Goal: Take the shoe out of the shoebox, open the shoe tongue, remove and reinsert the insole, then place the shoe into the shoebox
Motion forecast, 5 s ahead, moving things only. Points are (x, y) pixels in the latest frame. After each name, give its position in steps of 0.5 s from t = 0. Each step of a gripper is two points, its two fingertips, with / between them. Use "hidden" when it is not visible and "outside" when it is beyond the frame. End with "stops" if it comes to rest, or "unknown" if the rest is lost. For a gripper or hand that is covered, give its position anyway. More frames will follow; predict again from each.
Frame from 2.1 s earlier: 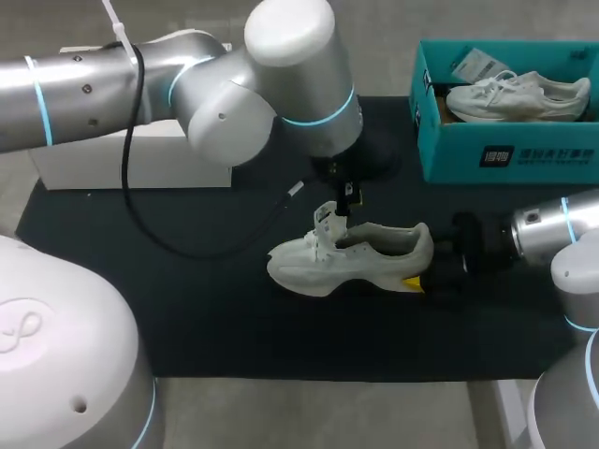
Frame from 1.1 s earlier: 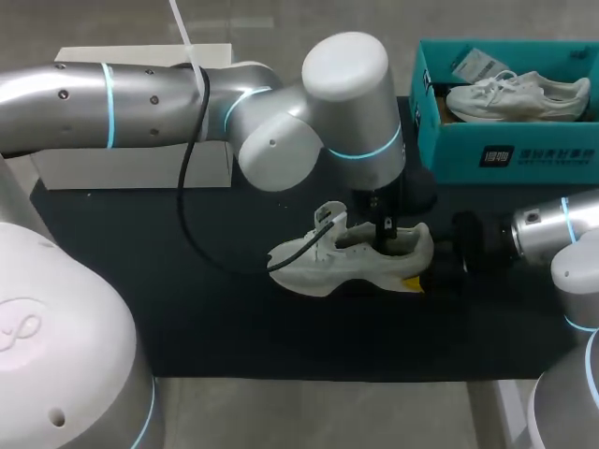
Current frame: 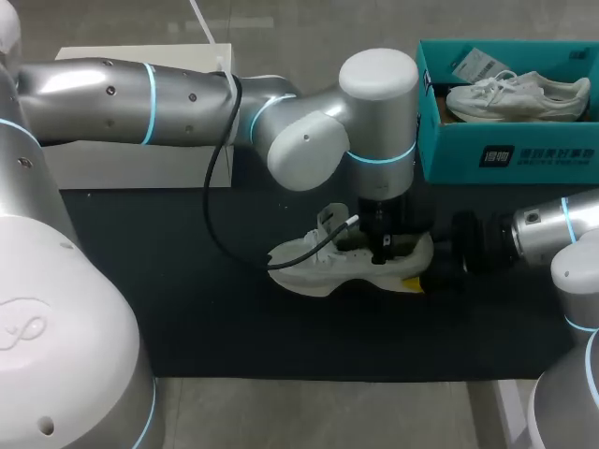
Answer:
robot's left gripper: (381, 266)/(381, 266) (378, 262)/(378, 273) (380, 260)/(379, 272) (379, 263)/(379, 270) (382, 269)/(382, 269) (379, 264)/(379, 264) (371, 249)/(371, 249) (373, 258)/(373, 258) (378, 260)/(377, 273) (378, 266)/(377, 278) (380, 263)/(380, 279)

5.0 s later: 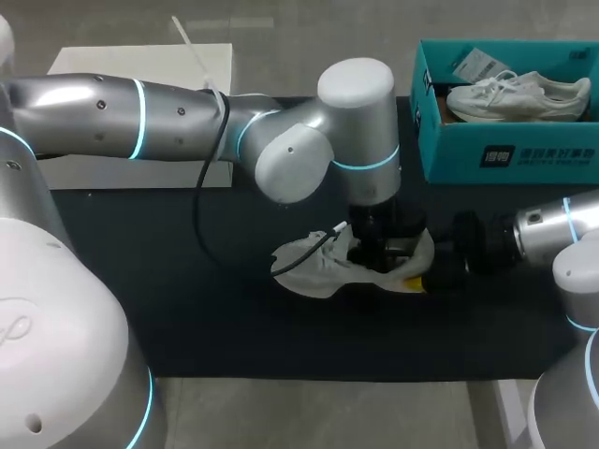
blue insole: (355, 265) (355, 264) (355, 264) (355, 264) (355, 263) (355, 263) (355, 262) (354, 260) (354, 256) (355, 250) (367, 240)
robot's left gripper: (380, 263)/(380, 279) (380, 261)/(380, 271) (381, 259)/(381, 272) (381, 254)/(382, 271) (379, 254)/(382, 271) (382, 269)/(382, 269) (382, 267)/(382, 267) (378, 260)/(378, 260) (369, 248)/(369, 248) (367, 239)/(367, 239) (382, 231)/(382, 231)

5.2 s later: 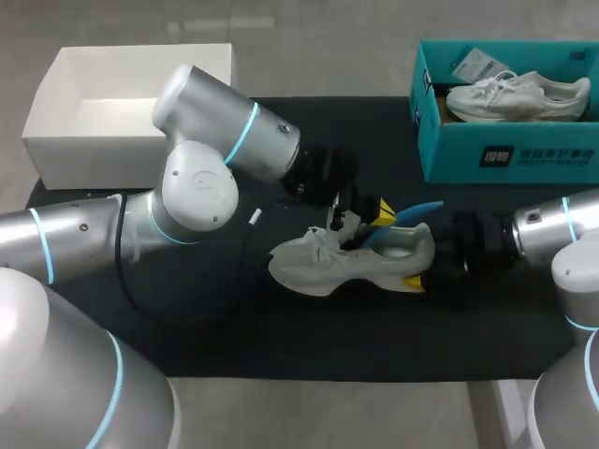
blue insole: (373, 237) (395, 212) (407, 195) (415, 181) (414, 179) (420, 187) (425, 204) (410, 231) (389, 256) (380, 270) (378, 273)
robot's left gripper: (392, 222)/(392, 222) (412, 192)/(412, 192) (424, 171)/(424, 171) (425, 167)/(425, 167) (418, 146)/(418, 146) (420, 150)/(420, 150) (420, 157)/(420, 157) (398, 187)/(398, 187) (373, 205)/(373, 205) (363, 221)/(363, 221) (358, 226)/(358, 226)

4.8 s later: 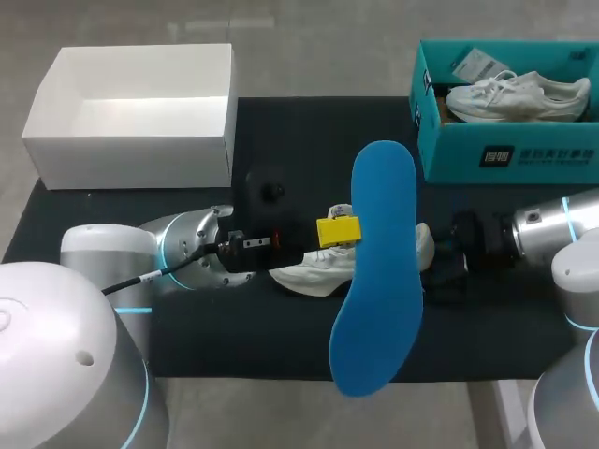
robot's right gripper: (405, 284)/(406, 252) (405, 284)/(406, 251) (406, 284)/(407, 249) (408, 283)/(411, 248) (409, 274)/(415, 243) (410, 268)/(418, 237) (407, 263)/(417, 231) (414, 251)/(426, 217) (413, 248)/(422, 213) (418, 250)/(422, 214) (417, 251)/(421, 214)

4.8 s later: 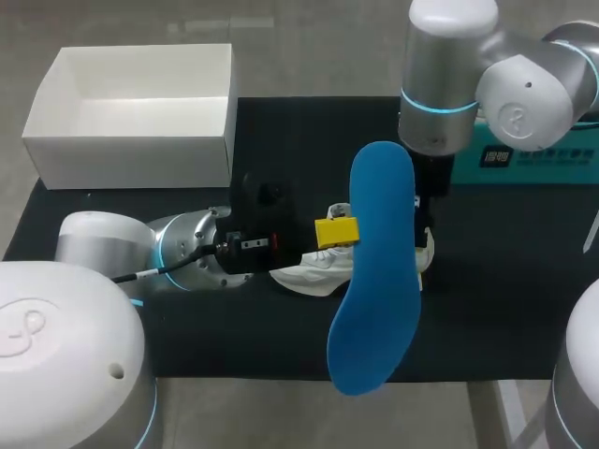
white sneaker: (351, 258) (351, 258) (351, 258) (351, 258) (351, 258) (351, 258) (352, 257) (352, 256) (353, 252) (354, 234) (355, 216)
robot's right gripper: (418, 251)/(421, 214) (417, 251)/(420, 214) (417, 251)/(420, 214) (417, 251)/(420, 214) (420, 253)/(424, 216) (403, 235)/(406, 199) (373, 248)/(376, 212) (366, 244)/(368, 232) (368, 241)/(368, 240) (372, 226)/(373, 225) (368, 219)/(370, 219)

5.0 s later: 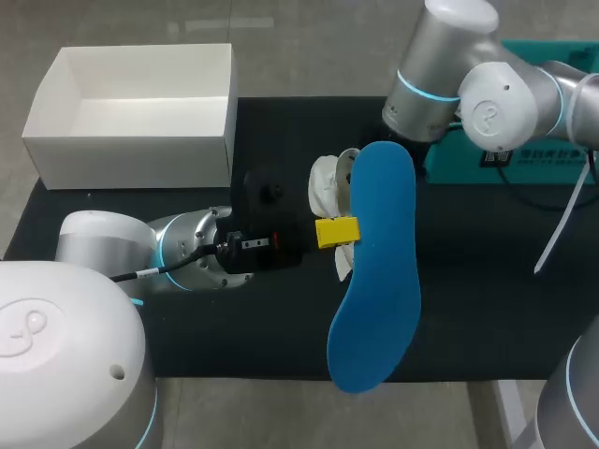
robot's right gripper: (368, 219)/(370, 219) (368, 226)/(369, 226) (366, 226)/(368, 226) (361, 233)/(372, 233) (345, 213)/(387, 214) (349, 200)/(392, 200) (349, 200)/(392, 201) (345, 177)/(386, 183) (367, 161)/(398, 175) (386, 145)/(411, 173) (405, 143)/(417, 179)

